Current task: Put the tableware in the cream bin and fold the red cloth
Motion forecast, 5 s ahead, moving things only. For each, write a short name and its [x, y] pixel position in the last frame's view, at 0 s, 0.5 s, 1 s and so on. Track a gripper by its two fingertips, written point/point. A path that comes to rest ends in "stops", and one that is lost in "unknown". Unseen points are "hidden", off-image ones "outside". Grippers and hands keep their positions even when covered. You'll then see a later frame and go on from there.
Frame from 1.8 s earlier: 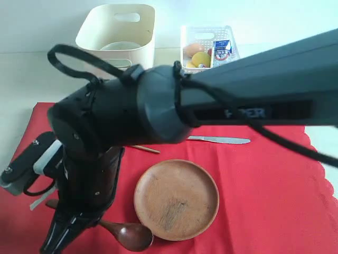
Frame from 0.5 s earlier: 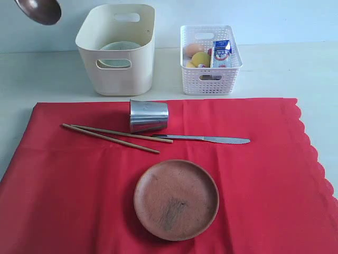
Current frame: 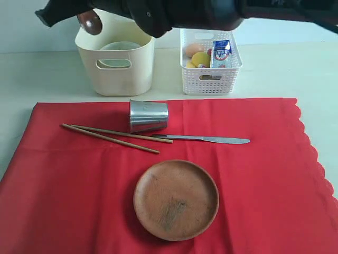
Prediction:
dark wooden spoon: [89, 19] [111, 32] hidden [112, 65] stops
robot's right gripper: outside outside [104, 19]/[108, 15] outside outside [126, 40]/[146, 28] [154, 45]/[157, 43] [163, 35]/[163, 35] outside outside outside

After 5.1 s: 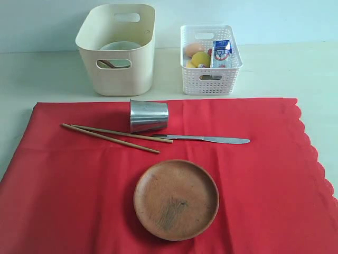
steel cup: [149, 116] [149, 116] [149, 116] [149, 116] [149, 116] [149, 116] [149, 113] [152, 98] [154, 83] [138, 46] [107, 7]
robot's left gripper: outside outside outside outside [28, 74]/[45, 70] [96, 104]/[117, 97] [123, 108]/[140, 99] [151, 118]/[165, 112] [159, 106]/[161, 106] [156, 43]/[158, 42] outside
robot's right gripper: outside outside outside outside outside [327, 105]/[327, 105] [327, 105]/[327, 105] [328, 104]/[328, 104] outside outside outside

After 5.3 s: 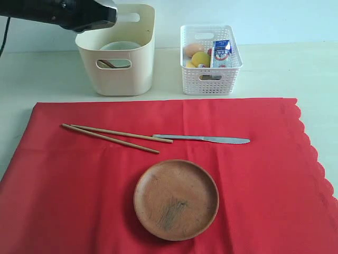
steel cup: [101, 12] [120, 43] [121, 47] [122, 52] stops
brown wooden plate: [176, 199] [176, 199] [176, 199] [176, 199] [176, 199] [176, 199] [176, 199] [176, 199] [176, 199] [180, 198] [186, 198]
robot's left gripper: [105, 17]/[107, 17] [123, 32]/[128, 33] [113, 10]/[133, 11] [95, 33]/[112, 34] [87, 69]/[104, 67] [83, 150]/[102, 145] [99, 160]/[122, 161] [122, 173]/[147, 169] [131, 187]/[155, 183] [138, 198]/[162, 195] [149, 191]/[153, 190]

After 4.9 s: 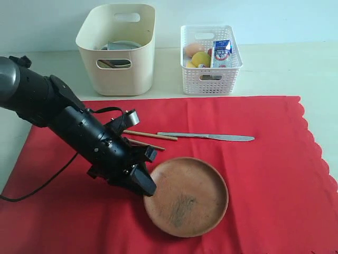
brown wooden plate: [186, 197] [188, 184] [171, 126] [128, 49] [100, 8] [107, 19] [120, 50] stops
robot's left gripper: [146, 193]/[153, 192] [149, 182]/[153, 181] [142, 123]/[146, 123] [76, 49]/[80, 47] outside [77, 17]/[80, 16] [83, 30]/[96, 26] outside [79, 3]/[91, 5] [90, 84]/[91, 100] [97, 111]/[96, 130]

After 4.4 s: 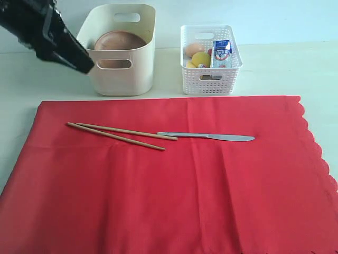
wooden chopstick: [116, 137] [116, 137] [116, 137] [116, 137] [116, 137] [116, 137] [117, 136] [114, 127] [123, 100] [128, 68] [116, 25]
wooden chopstick: [127, 131] [127, 131] [127, 131] [127, 131] [127, 131] [127, 132] [127, 134] [124, 126] [133, 97] [136, 64] [122, 20]
robot's left gripper: [84, 57]/[90, 68] [96, 104]/[94, 123] [99, 115]/[99, 133] [98, 106]/[93, 124] [100, 117]/[91, 138] [100, 124]/[92, 143] [95, 132]/[92, 139] [88, 128]/[85, 134] [93, 104]/[92, 110] [103, 78]/[104, 85] [108, 10]/[113, 15]

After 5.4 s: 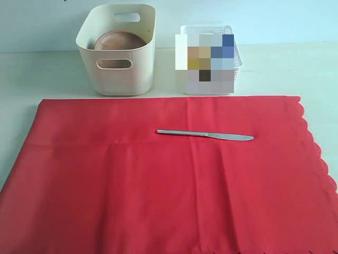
wooden chopstick: hidden [94, 6] [111, 16] [142, 38] stops
wooden chopstick: hidden [95, 3] [112, 12] [144, 37] stops
robot's left gripper: outside outside [108, 27]/[113, 27] [109, 31]/[120, 33] [108, 10]/[119, 12] [121, 26]/[128, 26] [138, 62]/[145, 64] [172, 91]/[177, 104] [186, 123]/[187, 141] [187, 123]/[189, 140] [180, 125]/[185, 140]

